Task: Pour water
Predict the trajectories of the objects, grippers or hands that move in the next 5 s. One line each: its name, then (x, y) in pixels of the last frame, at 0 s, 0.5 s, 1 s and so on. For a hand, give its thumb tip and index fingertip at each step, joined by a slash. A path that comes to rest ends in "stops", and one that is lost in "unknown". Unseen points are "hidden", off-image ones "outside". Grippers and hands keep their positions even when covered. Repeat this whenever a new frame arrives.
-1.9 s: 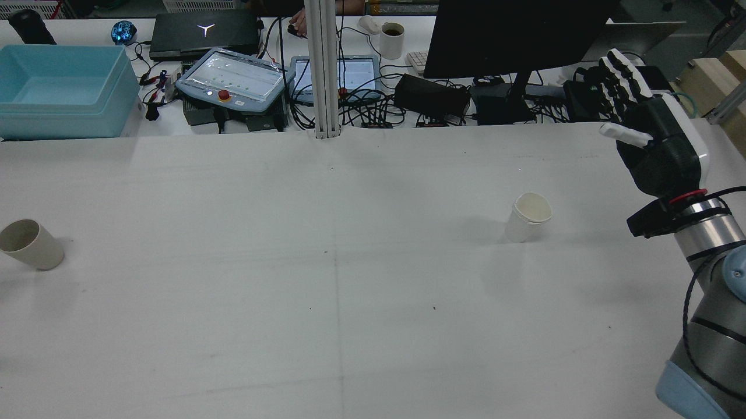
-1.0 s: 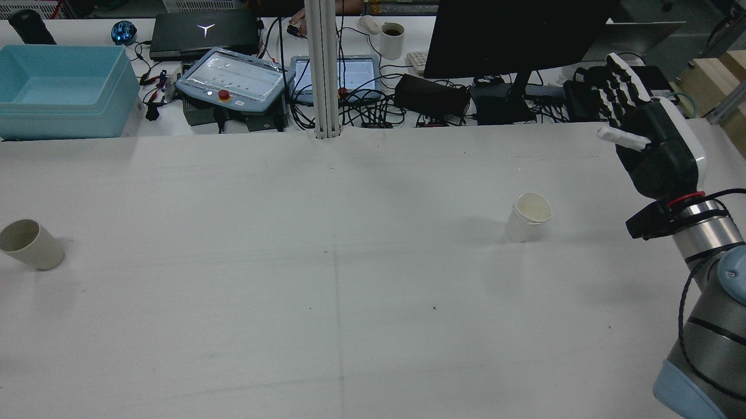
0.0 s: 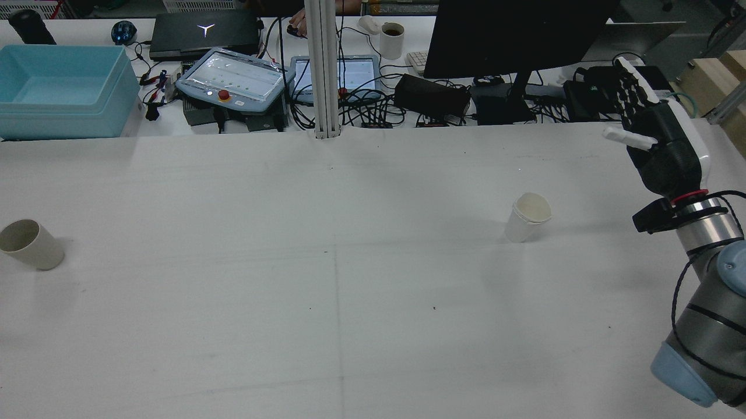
beige cup: (31, 244) (31, 244) (31, 244) (31, 244) (31, 244) (31, 244) (31, 244) (31, 244) (31, 246) (29, 249) (15, 249)
left robot hand: outside outside outside outside outside outside (8, 287)/(29, 193) (12, 286)/(32, 196) (22, 281)/(39, 199) (31, 272)/(48, 202) (31, 269)/(48, 230)
right robot hand: (605, 133)/(618, 57) (583, 166)/(604, 94) (565, 174)/(587, 103) (563, 170)/(581, 96) (570, 168)/(585, 92) (579, 154)/(590, 79) (581, 151)/(594, 76) (583, 150)/(596, 74) (584, 151)/(595, 76) stops

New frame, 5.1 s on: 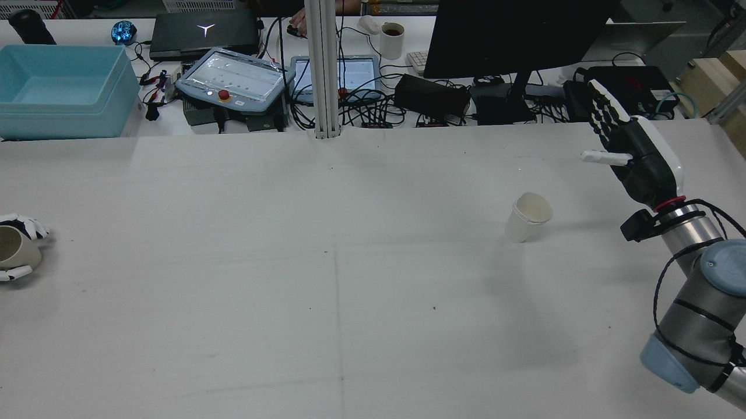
beige cup: (13, 249) (9, 247) (9, 234) (7, 234) (5, 241) (3, 248) (1, 254) (1, 254) (1, 253) (1, 253) (20, 239)
white paper cup: (528, 218) (528, 218) (528, 218) (528, 218) (528, 218) (528, 218) (528, 217) (526, 217) (525, 215) (525, 213) (527, 192)
left robot hand: (30, 269)/(48, 233) (26, 267)/(43, 231) (27, 255)/(42, 224) (22, 253)/(43, 223) (15, 257)/(36, 226) (7, 261)/(28, 229) (1, 264)/(22, 232) (1, 264)/(22, 232) (1, 264)/(23, 231) (2, 263)/(24, 229) (29, 252)/(47, 219)
right robot hand: (582, 155)/(591, 80) (580, 157)/(588, 83) (563, 181)/(571, 114) (549, 216)/(556, 153) (536, 221)/(539, 164) (524, 226)/(522, 175) (514, 231)/(510, 185) (512, 236)/(510, 187) (509, 233)/(510, 189) (505, 225)/(510, 190) (505, 202)/(511, 172)

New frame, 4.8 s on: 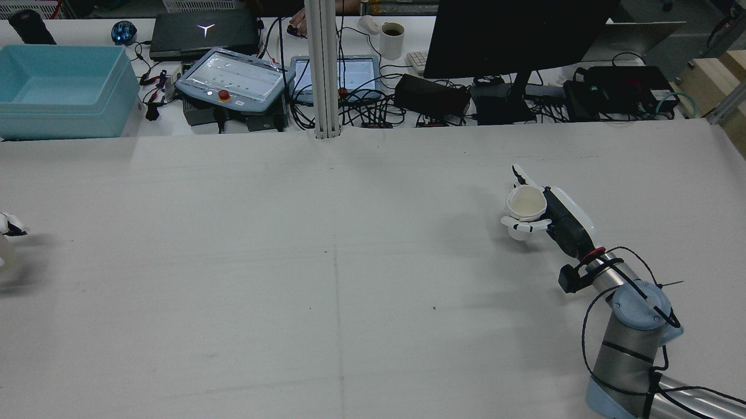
beige cup: (1, 253) (54, 218) (188, 220) (301, 234) (349, 258) (350, 260) (349, 259) (348, 258) (270, 232) (124, 224) (39, 239)
white paper cup: (525, 212) (531, 161) (511, 135) (478, 120) (437, 133) (436, 149) (459, 153) (482, 157) (512, 123) (547, 126) (563, 167)
left robot hand: (2, 262)/(24, 228) (76, 238)/(85, 206) (207, 243)/(217, 210) (318, 261)/(329, 226) (365, 288)/(377, 250) (366, 290)/(378, 252) (365, 289)/(377, 251) (364, 287)/(376, 250) (286, 259)/(297, 223) (145, 246)/(154, 213) (56, 257)/(67, 223)
right robot hand: (502, 220)/(509, 191) (508, 173)/(512, 141) (484, 153)/(491, 109) (449, 142)/(457, 86) (420, 161)/(408, 81) (438, 184)/(396, 83) (465, 186)/(414, 88) (490, 188)/(432, 92) (497, 156)/(484, 81) (528, 142)/(534, 96) (548, 163)/(550, 128)

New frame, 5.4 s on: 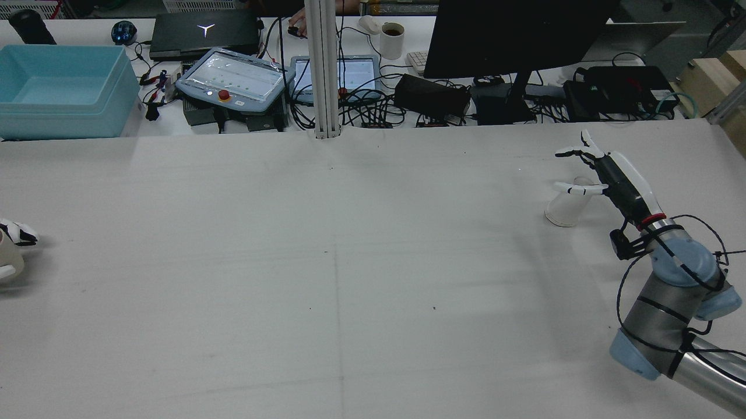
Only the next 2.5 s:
right robot hand: (555, 185)/(556, 154) (547, 177)/(548, 139) stops

